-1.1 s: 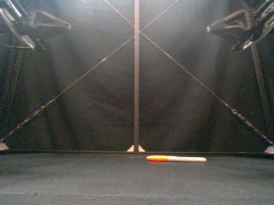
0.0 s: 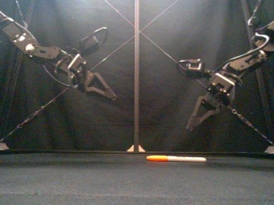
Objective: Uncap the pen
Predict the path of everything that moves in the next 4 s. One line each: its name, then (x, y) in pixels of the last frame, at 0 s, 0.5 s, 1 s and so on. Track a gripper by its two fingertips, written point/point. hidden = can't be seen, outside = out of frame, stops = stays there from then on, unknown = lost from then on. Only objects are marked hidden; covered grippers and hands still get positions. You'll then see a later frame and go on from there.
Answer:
marker pen with orange cap: (176, 159) (176, 159) (176, 159) (165, 145) (146, 122) (139, 115) (136, 111) (134, 108) (134, 91)
robot's left gripper: (105, 91)/(105, 91) (108, 101)/(109, 98) (108, 101)/(109, 97) (106, 103)/(105, 100) (106, 102)/(105, 98) (108, 105)/(107, 101) (109, 105)/(109, 102) (104, 104)/(104, 101) (100, 94)/(99, 90)
robot's right gripper: (186, 119)/(186, 119) (181, 139)/(181, 141) (187, 148)/(187, 149) (174, 131)/(173, 132) (158, 112)/(158, 113) (152, 105)/(152, 106) (151, 103)/(150, 104) (155, 103)/(154, 104) (161, 93)/(160, 95)

